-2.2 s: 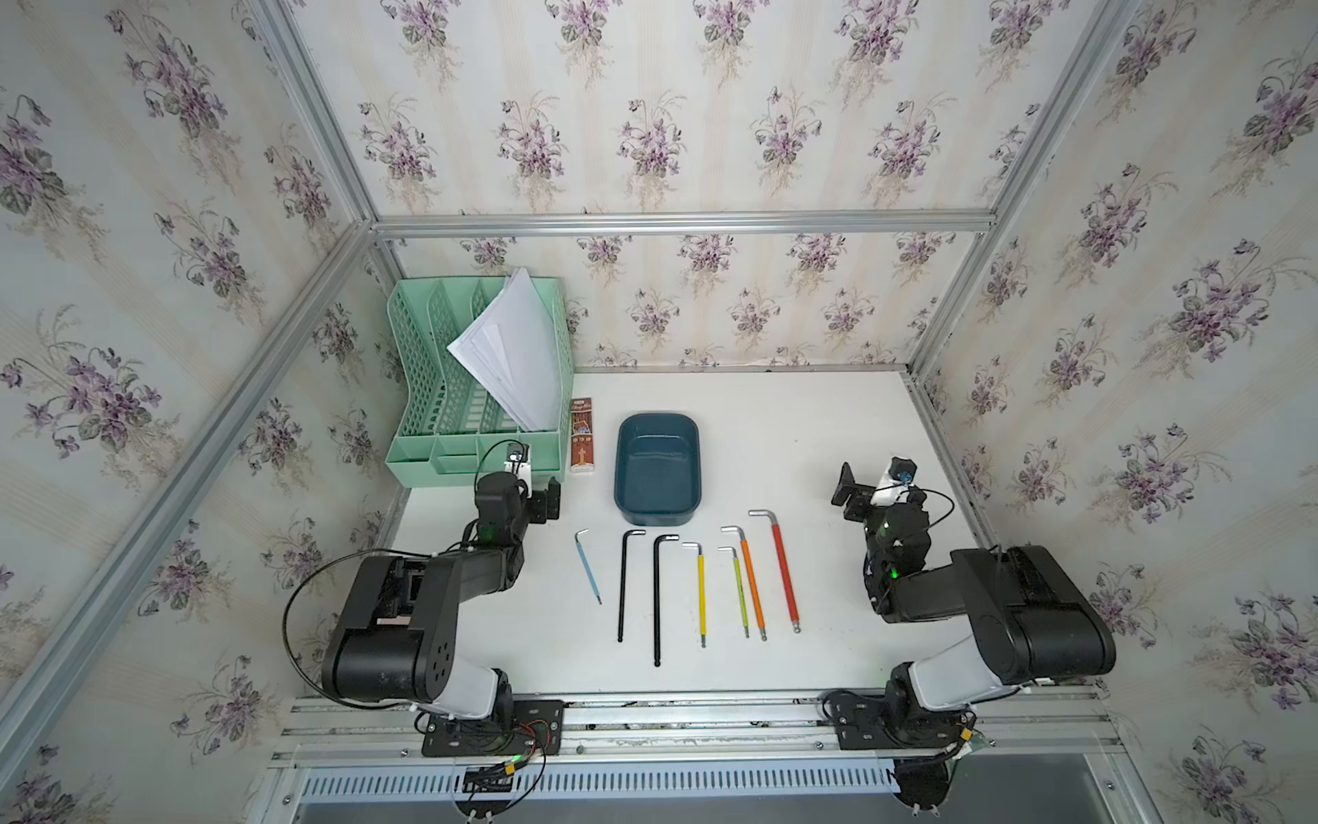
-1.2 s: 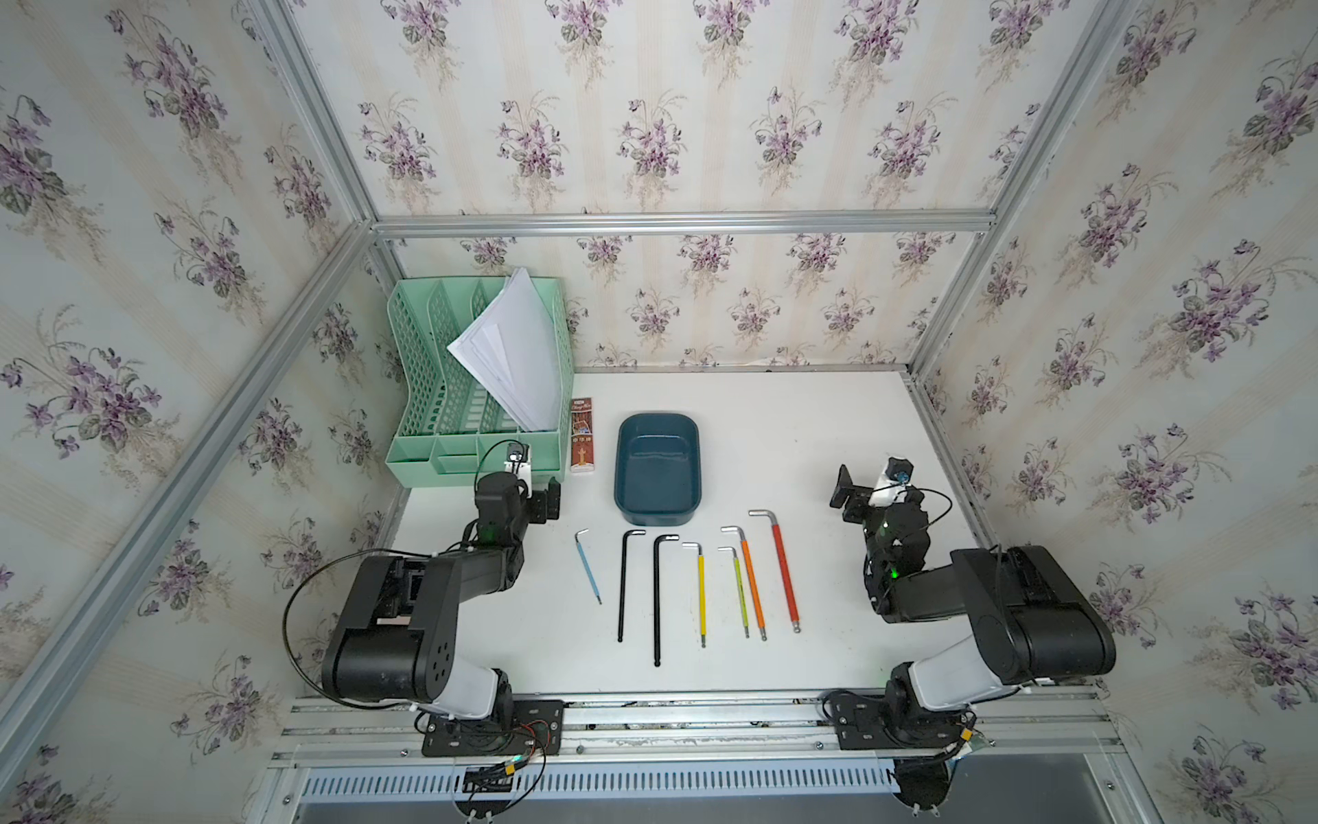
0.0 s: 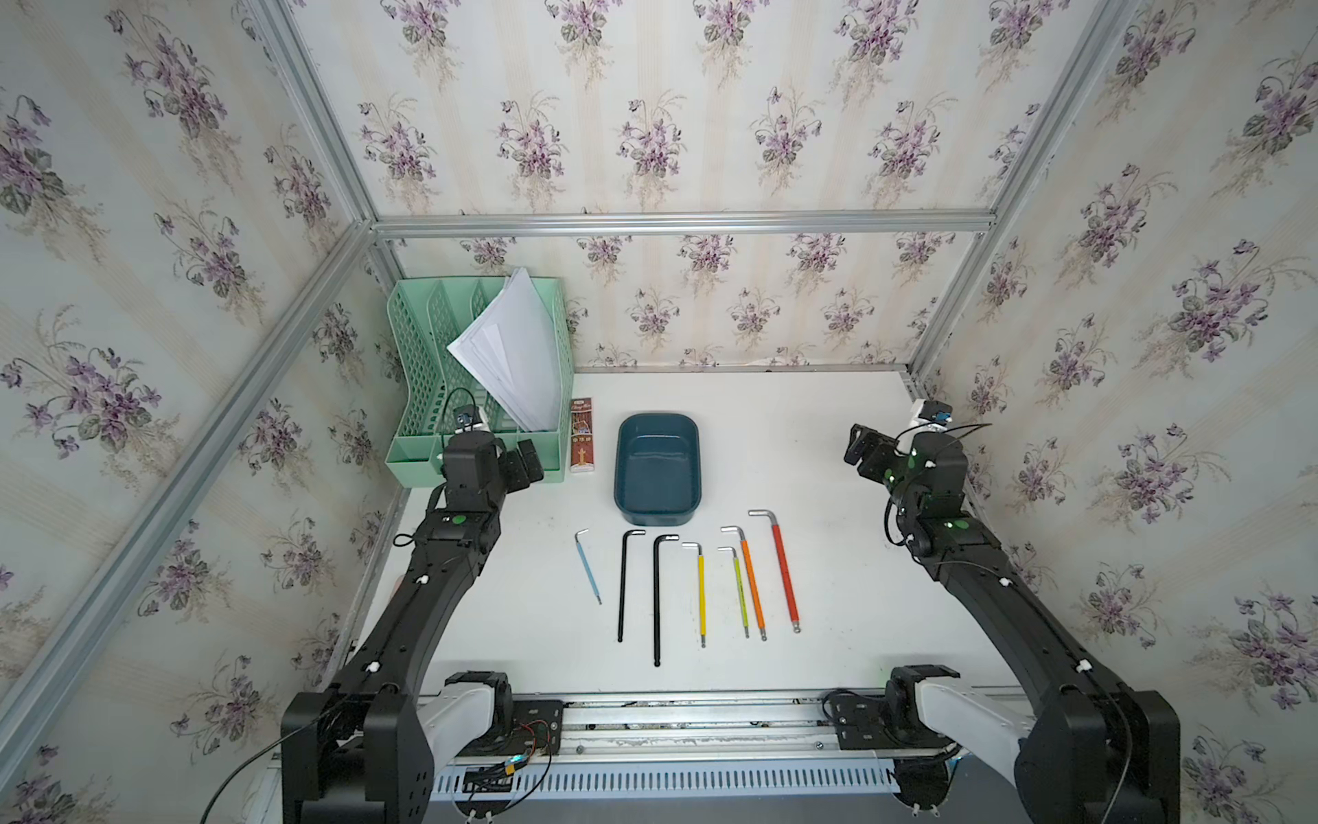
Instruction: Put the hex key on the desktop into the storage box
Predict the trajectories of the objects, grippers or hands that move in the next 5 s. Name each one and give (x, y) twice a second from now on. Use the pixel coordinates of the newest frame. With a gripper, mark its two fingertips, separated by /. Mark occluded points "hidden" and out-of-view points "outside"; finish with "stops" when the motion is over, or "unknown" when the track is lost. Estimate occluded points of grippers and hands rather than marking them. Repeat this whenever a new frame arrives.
red hex key: (783, 566) (783, 566) (783, 566) (783, 566) (783, 566) (783, 567) (782, 561) (768, 519) (729, 450) (687, 436) (670, 446)
robot's left gripper: (475, 460)/(528, 445) (519, 468)/(567, 455) (556, 479)/(604, 473) (563, 481)/(612, 477) (563, 481)/(612, 477) (558, 478)/(608, 474) (549, 475)/(601, 472) (543, 469)/(596, 467) (550, 444)/(602, 443) stops
robot's right gripper: (855, 427)/(900, 444) (809, 485)/(840, 494) (778, 535)/(807, 536) (771, 556)/(798, 555) (769, 571)/(795, 568) (778, 567)/(788, 566) (783, 566)/(788, 565) (769, 526)/(775, 526) (725, 453)/(731, 454) (681, 437)/(686, 437) (662, 445)/(667, 445)

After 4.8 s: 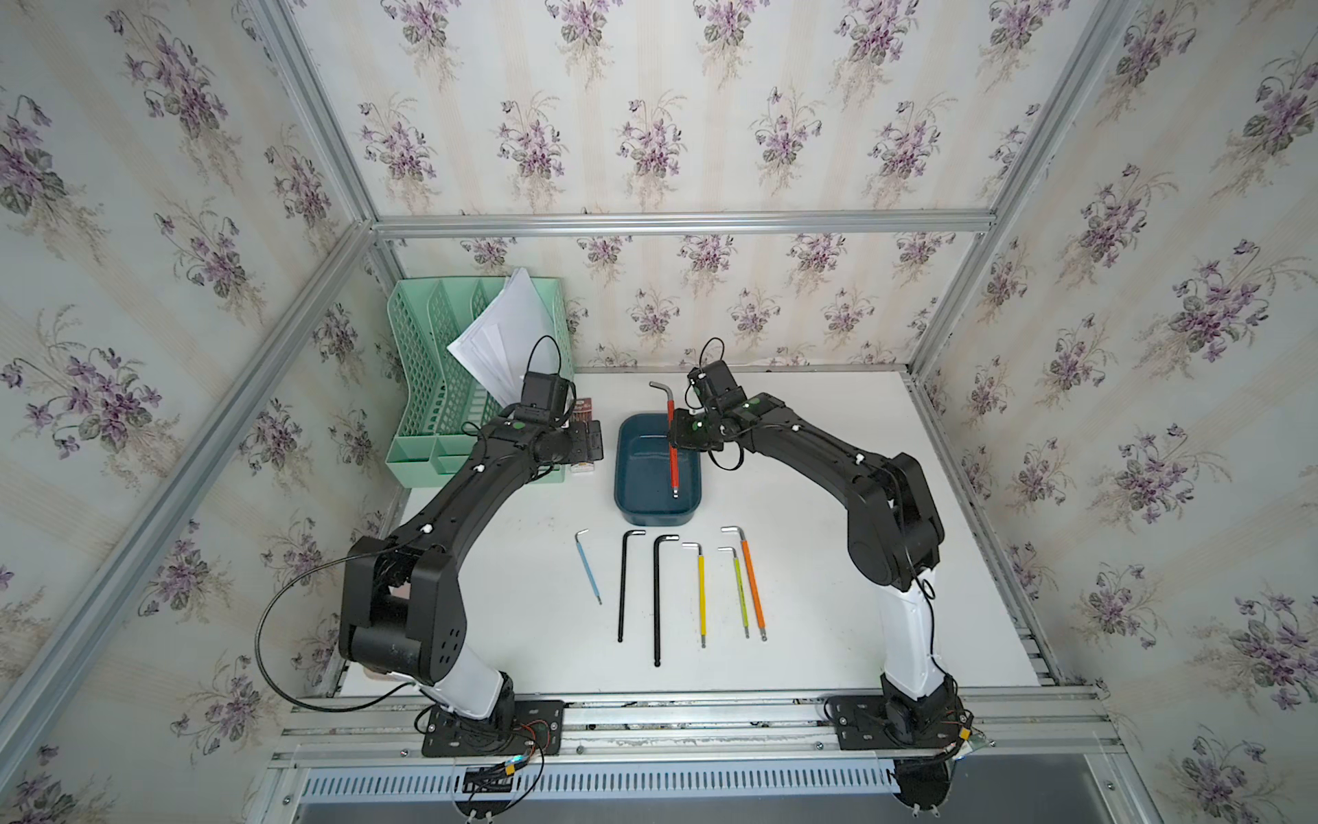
red hex key: (671, 437) (669, 457) (667, 467) stops
robot's left gripper: (547, 448)/(596, 442) (544, 447)/(593, 440) (565, 447)/(611, 436) (577, 456)/(621, 443) (587, 458)/(629, 445) (587, 471)/(630, 461) (588, 479)/(631, 470) (590, 475)/(632, 469) (589, 483)/(632, 476) stops
robot's right gripper: (668, 437)/(673, 437) (664, 455)/(669, 455) (663, 464)/(668, 464) (656, 463)/(673, 462) (659, 437)/(677, 437) (694, 448)/(711, 445) (740, 512)/(759, 509) (752, 555)/(772, 553) (745, 559)/(764, 557) (744, 572)/(765, 570) (748, 586)/(769, 583)

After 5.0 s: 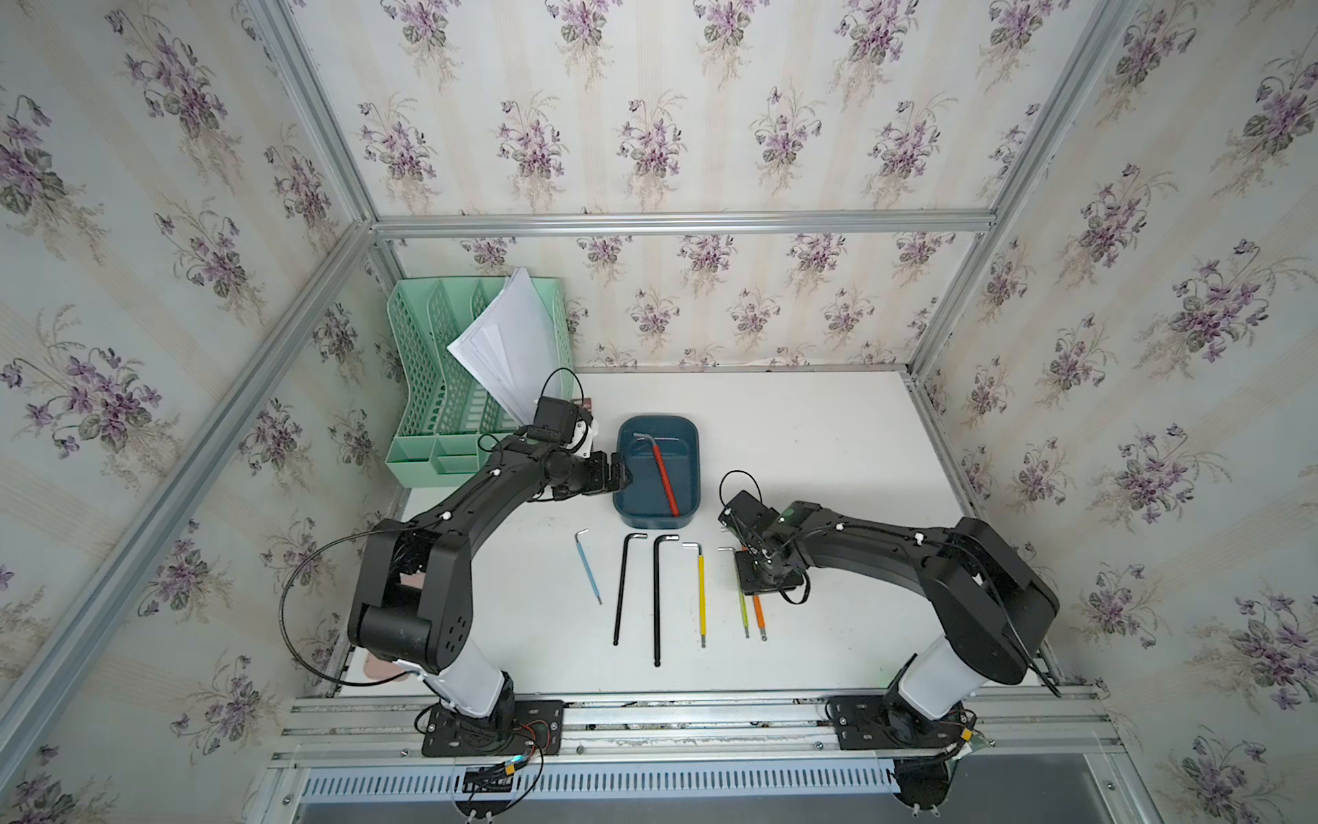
orange hex key: (752, 581) (752, 580) (752, 579) (755, 567) (754, 538) (742, 504) (729, 483) (714, 464) (694, 449) (680, 455) (667, 464)
robot's left gripper: (587, 487)/(630, 479) (587, 487)/(631, 479) (588, 489)/(632, 482) (588, 490)/(632, 482) (589, 484)/(632, 476) (588, 479)/(632, 471) (586, 466)/(631, 463) (584, 449)/(630, 445) (556, 446)/(603, 435) (555, 453)/(599, 439) (568, 454)/(609, 439)
robot's right gripper: (747, 586)/(768, 584) (751, 587)/(763, 586) (752, 579)/(756, 579) (754, 568)/(759, 568) (753, 535)/(759, 535) (736, 494)/(741, 494) (729, 486)/(734, 486) (712, 462)/(717, 462) (691, 447)/(696, 447) (669, 448)/(673, 448) (663, 461)/(667, 461)

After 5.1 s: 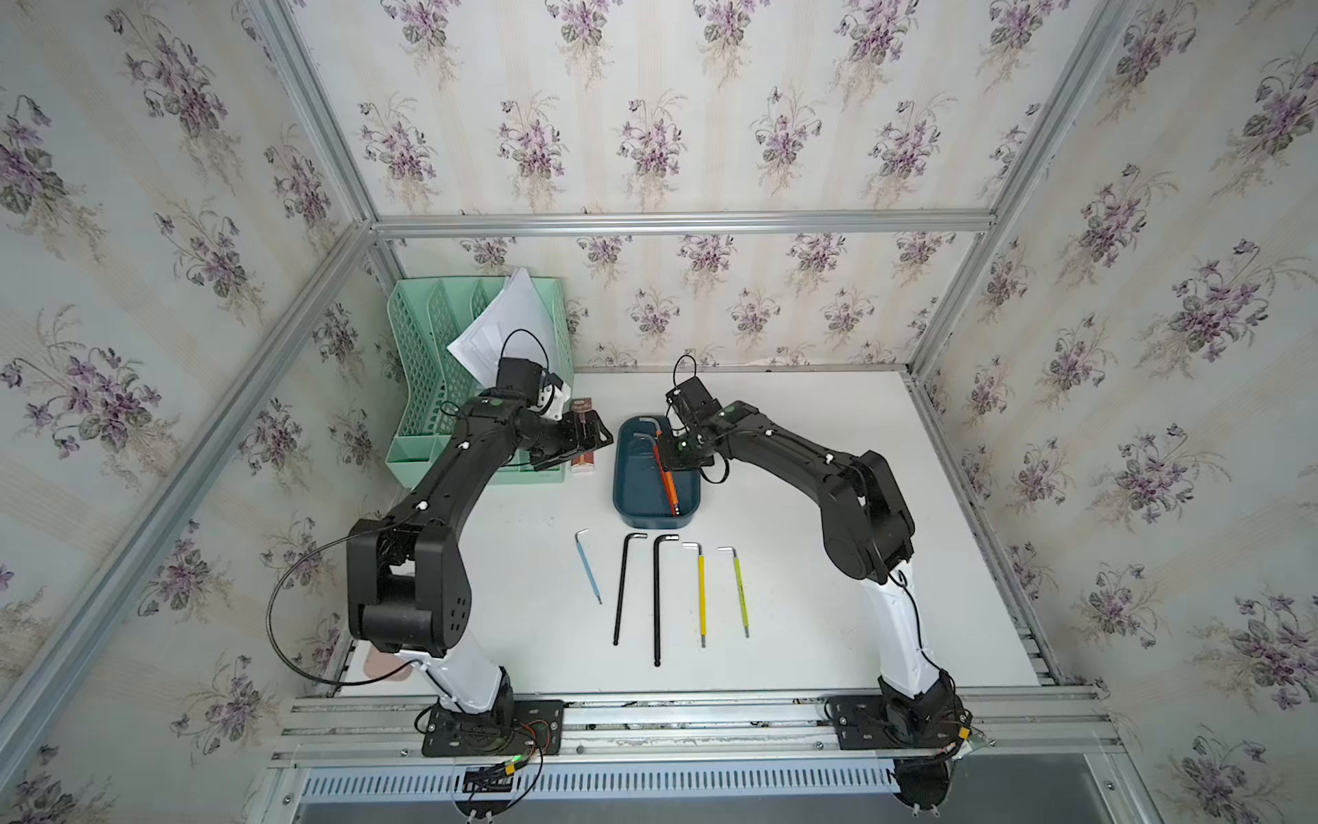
robot's right gripper: (663, 462)/(667, 462) (661, 455)/(677, 454) (692, 445)/(709, 444) (753, 505)/(771, 503) (757, 553)/(774, 553) (741, 577)/(760, 576) (730, 588)/(749, 585) (735, 599)/(754, 596) (743, 599)/(751, 598) (745, 592)/(748, 592) (750, 575)/(753, 575)

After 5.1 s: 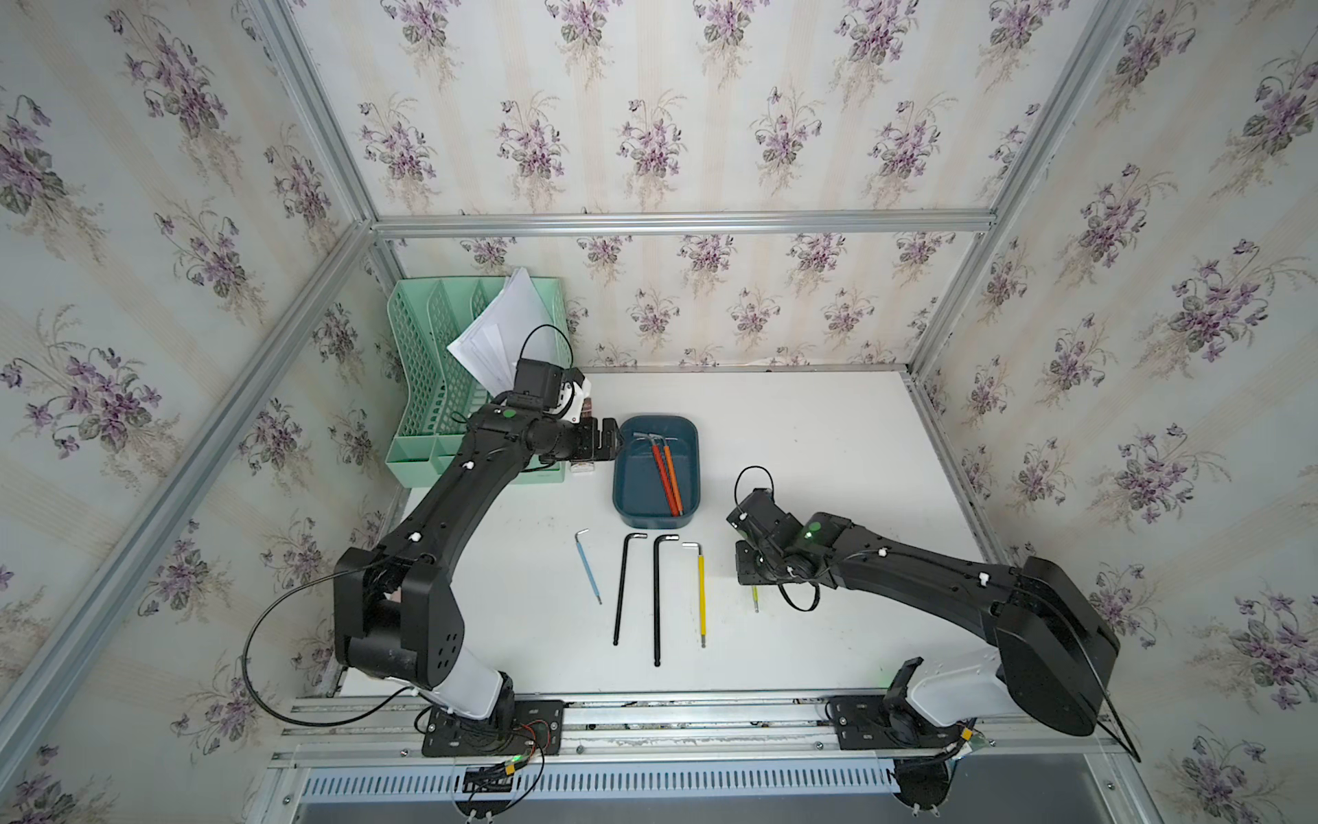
lime green hex key: (752, 562) (752, 534) (758, 515) (749, 483) (729, 456) (701, 446) (682, 452) (677, 463) (676, 472) stops
robot's right gripper: (750, 566)/(753, 566) (752, 538)/(755, 539) (755, 518)/(758, 518) (745, 488)/(747, 488) (732, 461)/(734, 462) (698, 448)/(700, 449) (680, 453)/(682, 453) (673, 455)/(676, 456) (671, 463)/(681, 464) (679, 453)/(690, 454) (710, 479)/(721, 479)

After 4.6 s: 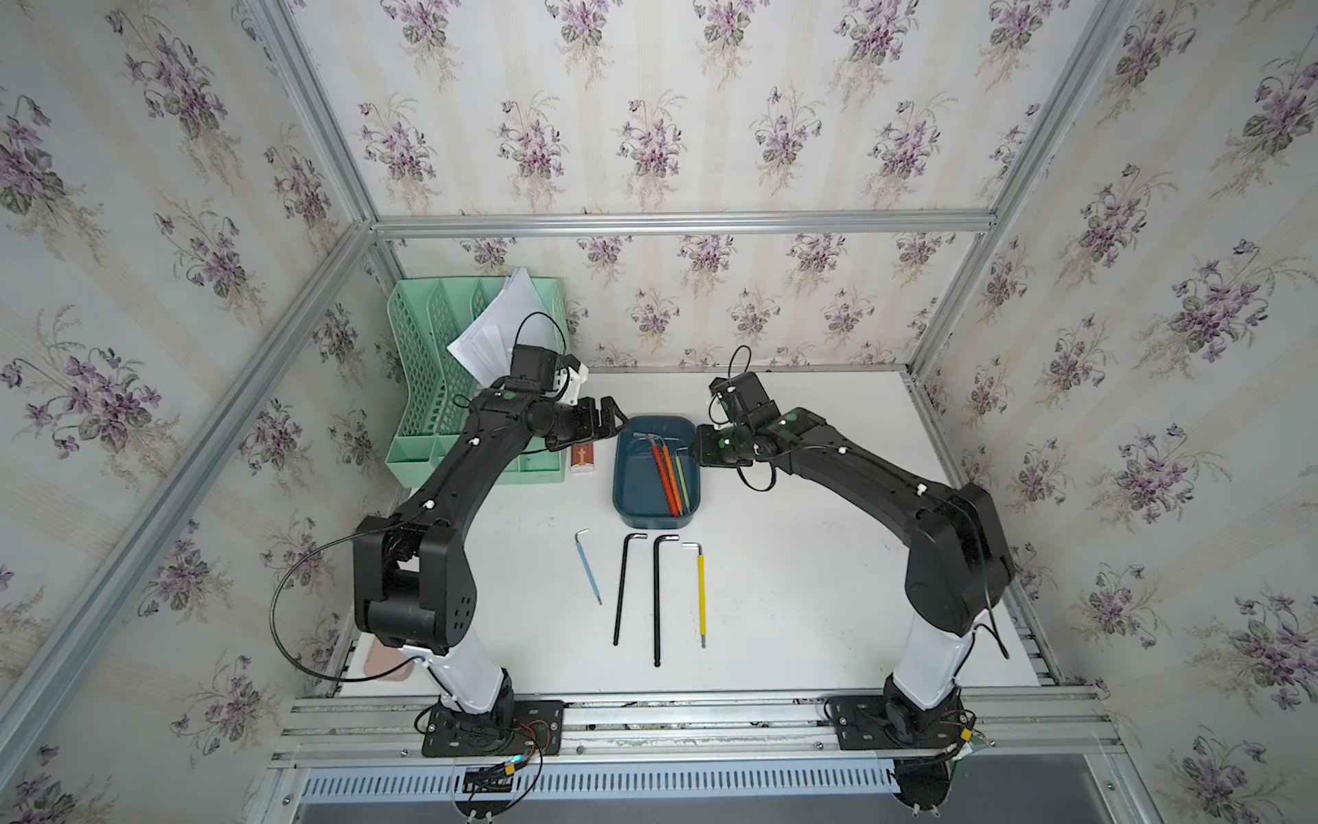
robot's right gripper: (689, 452)/(701, 453) (717, 498)/(729, 499) (719, 546)/(730, 546) (716, 565)/(727, 566) (712, 570)/(724, 570) (698, 578)/(712, 578) (695, 593)/(711, 592) (700, 597)/(714, 595) (704, 594)/(714, 593) (703, 580)/(706, 580) (718, 581)/(722, 581)

